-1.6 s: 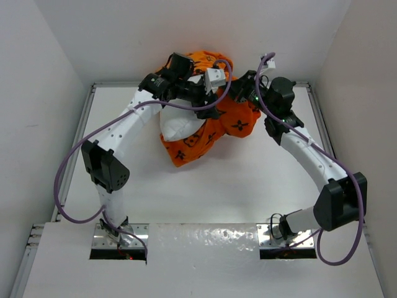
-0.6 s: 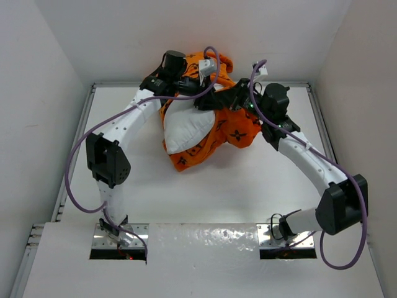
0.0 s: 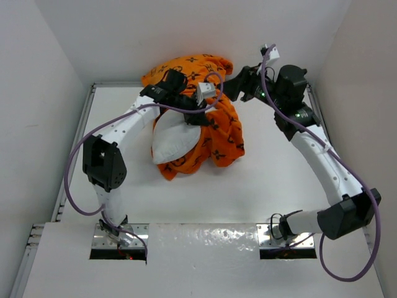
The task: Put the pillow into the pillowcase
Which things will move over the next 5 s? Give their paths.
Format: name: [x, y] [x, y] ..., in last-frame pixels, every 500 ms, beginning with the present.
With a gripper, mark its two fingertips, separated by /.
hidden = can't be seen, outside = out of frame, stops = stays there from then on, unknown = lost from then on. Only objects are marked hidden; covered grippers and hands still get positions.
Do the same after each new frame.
white pillow: [183, 115] [175, 119] [169, 119] [171, 112] [187, 108] [206, 114] [212, 117] [214, 116] [222, 117] [234, 124] [234, 128]
orange patterned pillowcase: [196, 115] [189, 116] [183, 116] [182, 115] [193, 114] [214, 120] [216, 123] [221, 124] [234, 128] [248, 133] [246, 135]
robot's left gripper: [208, 123]/[209, 124] [189, 137]/[189, 138] [183, 142]/[183, 143] [172, 126]/[173, 127] [182, 122]/[182, 124] [178, 139]/[178, 141] [178, 139]/[178, 140] [172, 135]/[172, 136] [166, 130]/[166, 131] [159, 148]/[160, 152] [163, 119]/[171, 127]
robot's right gripper: [218, 85]/[229, 81] [202, 107]/[214, 102] [184, 130]/[194, 118] [188, 121]/[189, 121] [221, 136]/[222, 136] [200, 120]/[204, 117] [202, 102]/[211, 98] [175, 126]/[189, 117] [225, 123]/[225, 123] [227, 136]/[227, 136] [222, 136]/[222, 136]

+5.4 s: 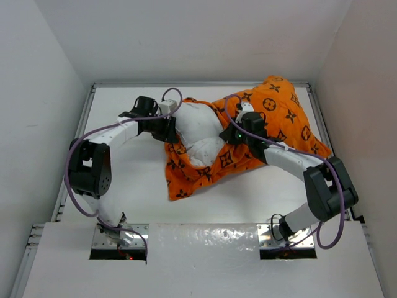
white pillow: [236, 128] [236, 128] [236, 127] [235, 126] [232, 126] [234, 129] [228, 125] [228, 124] [228, 124] [224, 121] [219, 118]
orange patterned pillowcase: [246, 135] [246, 135] [246, 135] [245, 135] [242, 134] [240, 132] [230, 128] [226, 130] [226, 130] [223, 125] [219, 120]
robot's left gripper: [172, 139]/[178, 141] [175, 143]/[185, 143] [180, 136]/[181, 136] [177, 123]/[178, 123] [170, 121]/[171, 121] [170, 94]/[170, 94] [171, 99]/[173, 101] [161, 88]/[167, 92] [166, 106]/[170, 109] [159, 106]/[160, 106] [188, 77]/[190, 81]
robot's right gripper: [222, 136]/[222, 136] [220, 134]/[221, 134] [212, 129]/[226, 125] [181, 110]/[198, 100] [193, 125]/[193, 125] [194, 131]/[195, 131] [181, 116]/[190, 113] [201, 91]/[206, 90] [204, 126]/[205, 126] [199, 118]/[199, 118] [197, 99]/[198, 99]

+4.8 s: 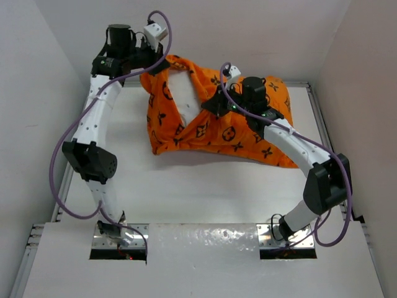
white pillow: [218, 114] [220, 125] [221, 125] hidden hidden hidden hidden hidden hidden hidden hidden
orange patterned pillowcase: [218, 115] [219, 130] [220, 130] [208, 110] [187, 76] [157, 78] [141, 82] [144, 83] [144, 83] [149, 66] [173, 92]
robot's left gripper: [171, 65]/[172, 65] [170, 80]/[181, 84] [118, 103]/[130, 106] [134, 133]/[145, 137] [117, 96]/[117, 96] outside outside outside outside outside outside
robot's right gripper: [202, 105]/[202, 105] [194, 95]/[203, 92] [221, 139]/[231, 136] [224, 165]/[242, 166] [221, 86]/[222, 86] [223, 56]/[242, 49] [145, 122]/[154, 91] [117, 144]/[117, 115] [110, 130]/[112, 108] [135, 75]/[135, 74] outside

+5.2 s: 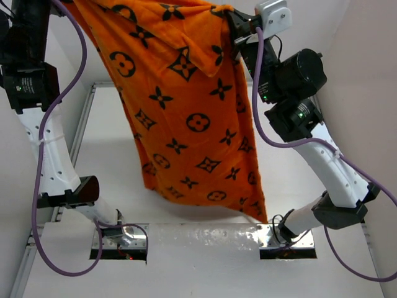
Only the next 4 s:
orange patterned pillowcase: [182, 104] [158, 86] [132, 84] [136, 96] [178, 113] [213, 124] stops
robot's left gripper: outside outside outside outside [178, 15]/[198, 22] [161, 46]/[183, 51] [104, 54]/[131, 56] [98, 157]/[123, 155] [97, 159]/[121, 155]
robot's right gripper: [230, 7]/[231, 6] [228, 24]/[228, 23] [191, 19]/[192, 18] [207, 22]/[207, 21] [299, 71]/[316, 76] [314, 92]/[334, 103] [287, 97]/[310, 103] [281, 154]/[300, 167] [286, 153]/[306, 165]

